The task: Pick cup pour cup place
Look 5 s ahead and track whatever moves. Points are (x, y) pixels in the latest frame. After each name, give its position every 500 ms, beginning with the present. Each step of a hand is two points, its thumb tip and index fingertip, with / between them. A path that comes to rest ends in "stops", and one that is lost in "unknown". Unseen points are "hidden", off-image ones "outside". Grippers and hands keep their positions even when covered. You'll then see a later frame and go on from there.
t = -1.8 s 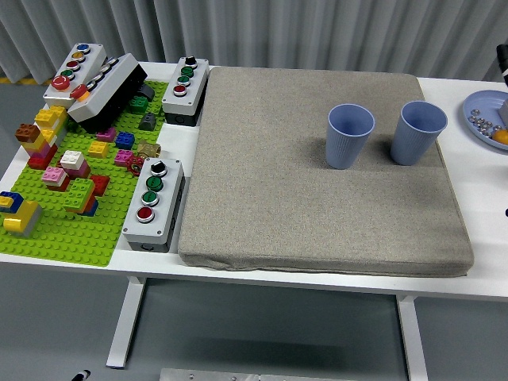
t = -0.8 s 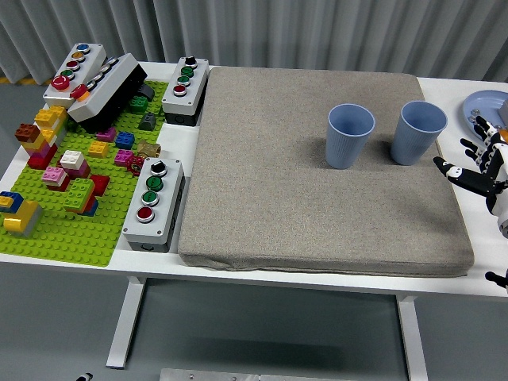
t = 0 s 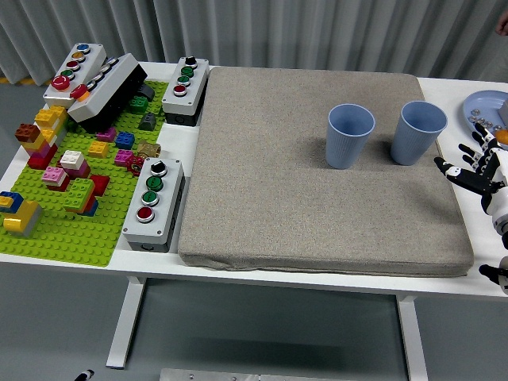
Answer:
right robot hand: (437, 160)/(477, 125) (430, 156)/(468, 121) (420, 154)/(457, 119) (411, 152)/(447, 117) (408, 149)/(443, 115) (409, 147)/(444, 113) (411, 144)/(447, 111) (409, 141)/(446, 108) (407, 140)/(443, 106) (405, 138)/(441, 106) (402, 141)/(437, 107)

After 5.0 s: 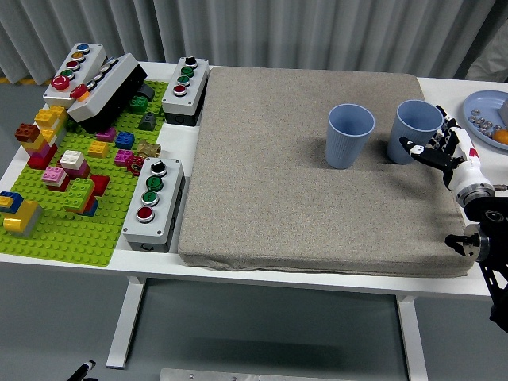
blue plastic cup: (414, 131) (414, 131) (414, 131) (414, 131) (413, 131) (411, 131) (408, 131) (411, 118) (407, 108) (401, 100) (397, 96)
right robot hand: (402, 141)/(437, 107) (399, 142)/(431, 111) (397, 143)/(426, 114) (396, 141)/(425, 114) (395, 141)/(423, 114) (395, 141)/(421, 114) (393, 141)/(419, 113) (395, 130)/(420, 99) (393, 124)/(416, 88) (389, 120)/(411, 79) (386, 119)/(405, 75)

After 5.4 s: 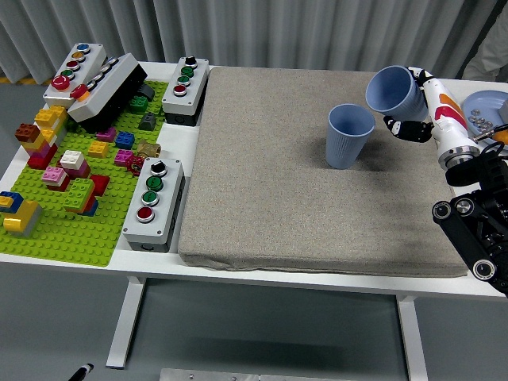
right robot hand: (386, 119)/(402, 71) (383, 117)/(395, 66) (382, 115)/(391, 63) (383, 116)/(388, 63) (383, 117)/(385, 64) (385, 115)/(385, 62) (389, 112)/(386, 60) (393, 112)/(389, 60) (394, 112)/(389, 60) (389, 114)/(383, 62) (383, 117)/(376, 65)

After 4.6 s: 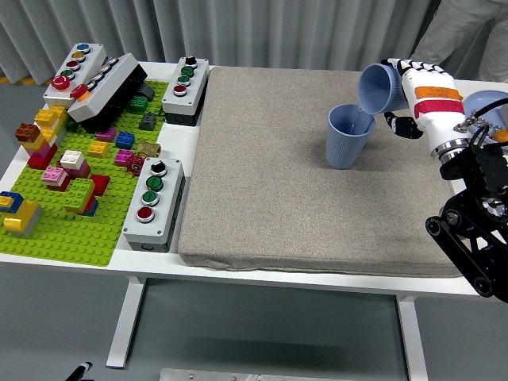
blue plastic cup: (392, 88) (387, 92) (385, 94) (387, 94) (390, 93) (389, 95) (386, 98) (386, 95) (387, 92) (392, 75) (417, 55)
right robot hand: (387, 114)/(382, 62) (382, 117)/(375, 66) (381, 119)/(372, 68) (384, 119)/(373, 69) (388, 117)/(376, 67) (388, 119)/(375, 70) (385, 122)/(371, 74) (384, 120)/(371, 71) (386, 117)/(372, 68) (387, 102)/(386, 48) (401, 79)/(426, 34)

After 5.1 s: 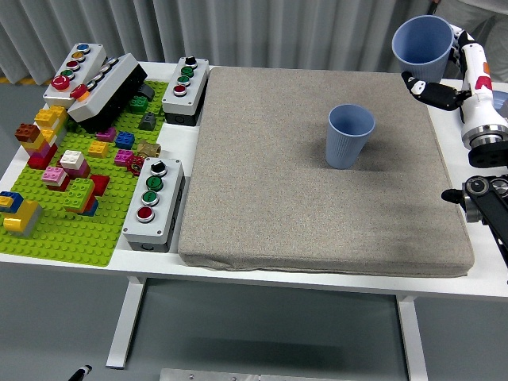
blue plastic cup: (423, 51) (429, 83) (425, 125) (417, 135) (409, 140) (404, 144) stops
right robot hand: (405, 75)/(435, 31) (412, 93)/(448, 67) (407, 135)/(438, 109) (399, 145)/(429, 117) (393, 152)/(421, 122) (388, 157)/(415, 127) (388, 156)/(416, 125) (390, 154)/(418, 123) (390, 153)/(418, 122) (393, 157)/(425, 124) (398, 163)/(432, 128)

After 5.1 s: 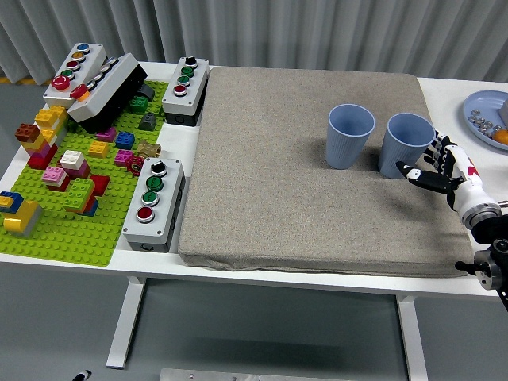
right robot hand: (398, 164)/(433, 129) (413, 165)/(441, 125) (469, 55)/(505, 24) outside outside outside outside outside outside outside outside

